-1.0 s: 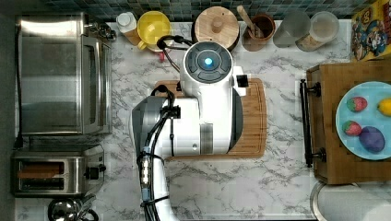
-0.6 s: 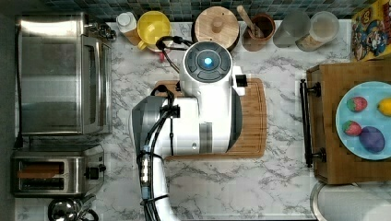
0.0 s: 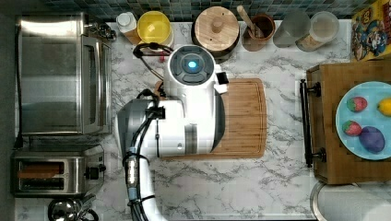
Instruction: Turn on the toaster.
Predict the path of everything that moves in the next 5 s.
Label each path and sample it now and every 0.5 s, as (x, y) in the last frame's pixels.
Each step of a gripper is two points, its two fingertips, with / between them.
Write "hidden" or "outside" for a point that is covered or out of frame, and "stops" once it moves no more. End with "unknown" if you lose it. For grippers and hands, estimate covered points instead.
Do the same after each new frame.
robot gripper: (195, 94)/(199, 93) (155, 102)/(158, 101) (111, 117)/(114, 115) (96, 134)/(99, 131) (93, 149)/(97, 147) (87, 174)/(89, 172) (80, 184)/(82, 182) (86, 179)/(89, 177) (91, 174)/(93, 172) (95, 172)/(97, 169) (98, 169)/(100, 167)

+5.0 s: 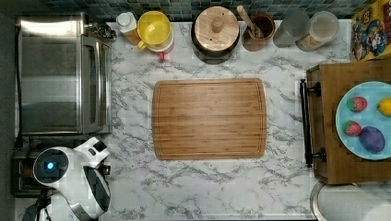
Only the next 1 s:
robot gripper: (98, 169)/(100, 167) (99, 162)/(102, 160) (101, 162)/(104, 159)

